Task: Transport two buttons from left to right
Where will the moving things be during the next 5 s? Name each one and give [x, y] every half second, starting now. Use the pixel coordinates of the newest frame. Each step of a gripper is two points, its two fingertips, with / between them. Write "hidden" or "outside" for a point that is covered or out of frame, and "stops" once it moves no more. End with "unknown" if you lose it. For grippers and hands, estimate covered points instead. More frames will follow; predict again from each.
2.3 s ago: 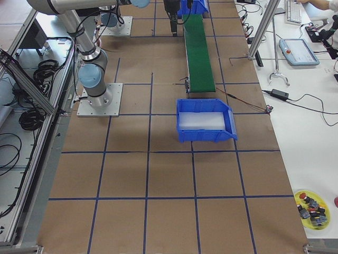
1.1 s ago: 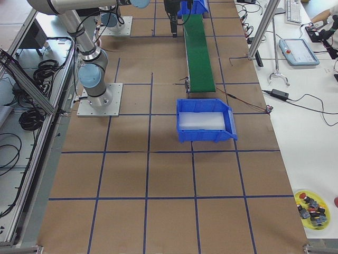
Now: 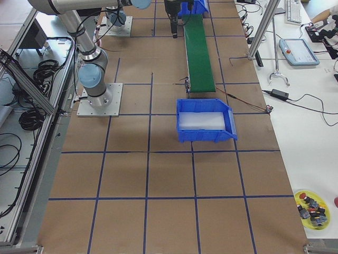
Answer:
robot's left gripper: outside outside outside outside/[178, 2] [177, 2]/[177, 7] [178, 3]/[178, 8] [178, 4]/[178, 8] [178, 6]/[178, 9] [178, 7]/[178, 9] [179, 2]/[179, 4] outside

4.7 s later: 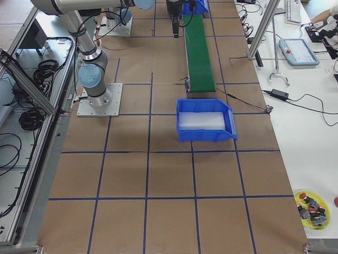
yellow-capped push button: hidden hidden hidden hidden hidden hidden [194, 20] [194, 23] [194, 24] [195, 26] [195, 28]
robot's left gripper: outside/[179, 0] outside outside outside [192, 7]/[192, 9] [195, 16]/[195, 19] [193, 21]/[193, 23] [195, 13]/[195, 19] outside/[197, 0] outside outside

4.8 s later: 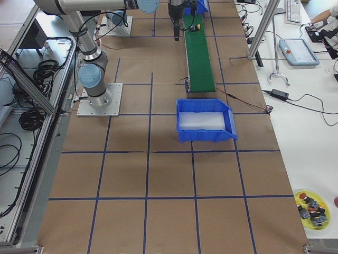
yellow-capped push button: [195, 28] [195, 29] [195, 31] [195, 33] [196, 35] [196, 37] [196, 39] [197, 40] [197, 42] [197, 44] [198, 46]
robot's left gripper: outside outside outside outside/[192, 3] [191, 3]/[191, 8] [191, 5]/[191, 10] [190, 5]/[190, 7] outside/[191, 2] outside outside outside

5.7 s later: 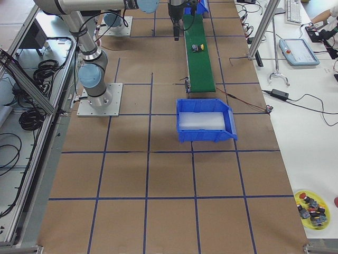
yellow-capped push button: [198, 48] [198, 50] [198, 52] [199, 54] [199, 56] [199, 58] [199, 59] [200, 61] [200, 63] stops
robot's left gripper: [194, 1]/[195, 4] [194, 11]/[196, 14] [193, 16]/[194, 18] [191, 17]/[192, 20] [194, 9]/[197, 15] outside/[196, 5] outside outside stops
robot's right gripper: [177, 29]/[177, 41] [177, 30]/[177, 41] [177, 29]/[177, 40] [177, 30]/[177, 41] [183, 36]/[183, 47] [195, 45]/[195, 56] [202, 51]/[203, 62] [202, 57]/[203, 68] [201, 57]/[201, 68] [201, 58]/[200, 69] [200, 62]/[200, 72]

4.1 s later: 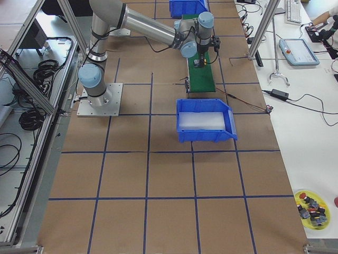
yellow-capped push button: [200, 63] [200, 64] [201, 65] [206, 66] [213, 67] [207, 91] [202, 114] [198, 117] [195, 119] [192, 122] [192, 122]
red-capped push button: hidden hidden hidden hidden hidden hidden [194, 33] [194, 35] [195, 37] [195, 39] [195, 40]
robot's right gripper: [201, 57]/[201, 67] [200, 59]/[200, 70] [200, 63]/[200, 72] [202, 65]/[203, 69] [212, 66]/[213, 71] [211, 93]/[212, 99] [200, 114]/[200, 120] [192, 118]/[192, 124] [191, 119]/[191, 125] [192, 115]/[191, 127] [202, 112]/[202, 125]

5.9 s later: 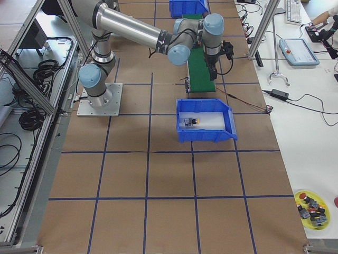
red-capped push button: [195, 44] [196, 46] [196, 48] [196, 50] [196, 51] [197, 53] [197, 56] [197, 58] [198, 60] [198, 62] [199, 65]
robot's right gripper: [209, 68]/[212, 81] [206, 53]/[210, 64] [206, 51]/[208, 62] [206, 52]/[208, 62] [205, 52]/[207, 63] [205, 53]/[208, 64] [205, 57]/[207, 67] [204, 57]/[206, 69] [201, 57]/[203, 68] stops

